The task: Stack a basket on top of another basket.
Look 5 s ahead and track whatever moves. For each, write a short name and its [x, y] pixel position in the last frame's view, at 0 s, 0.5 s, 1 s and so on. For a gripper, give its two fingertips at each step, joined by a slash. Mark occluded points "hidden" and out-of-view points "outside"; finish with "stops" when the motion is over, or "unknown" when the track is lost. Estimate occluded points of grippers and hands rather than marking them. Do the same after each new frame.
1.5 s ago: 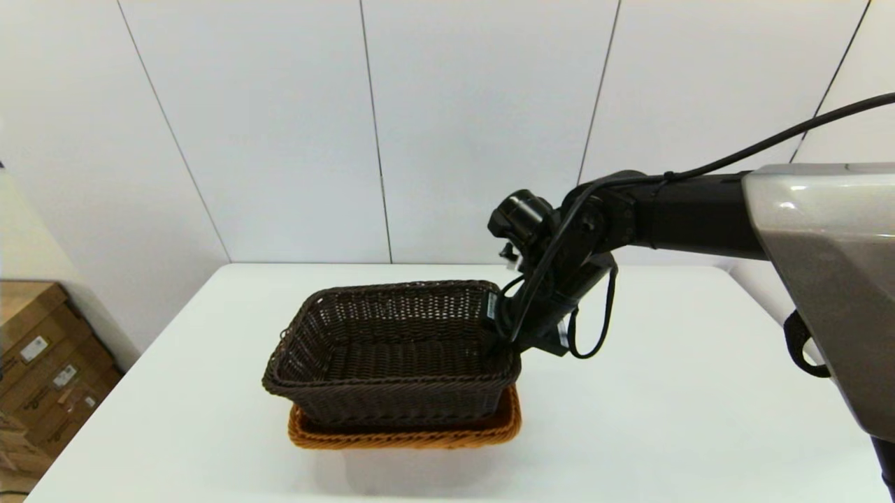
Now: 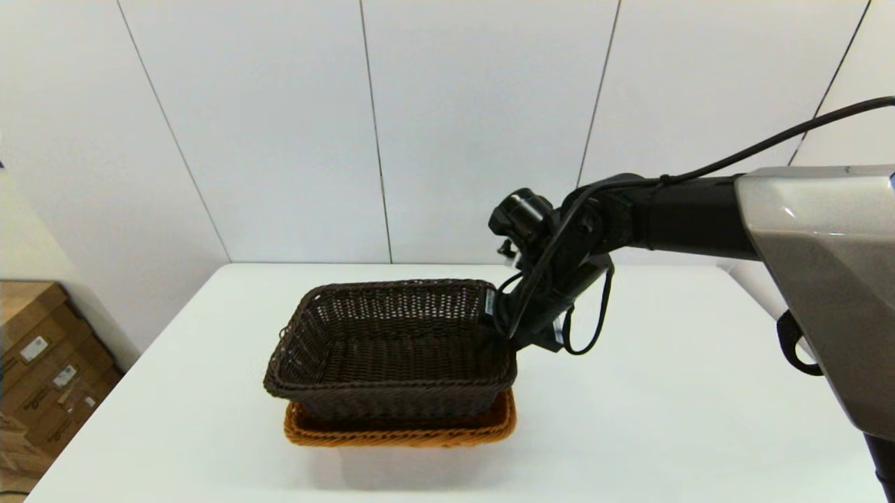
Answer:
black robot gripper: [463, 334]/[501, 365] [473, 314]/[519, 345] [483, 295]/[537, 325] [525, 251]/[593, 284] [621, 278]/[708, 295] [738, 358]/[838, 373] outside outside outside outside outside

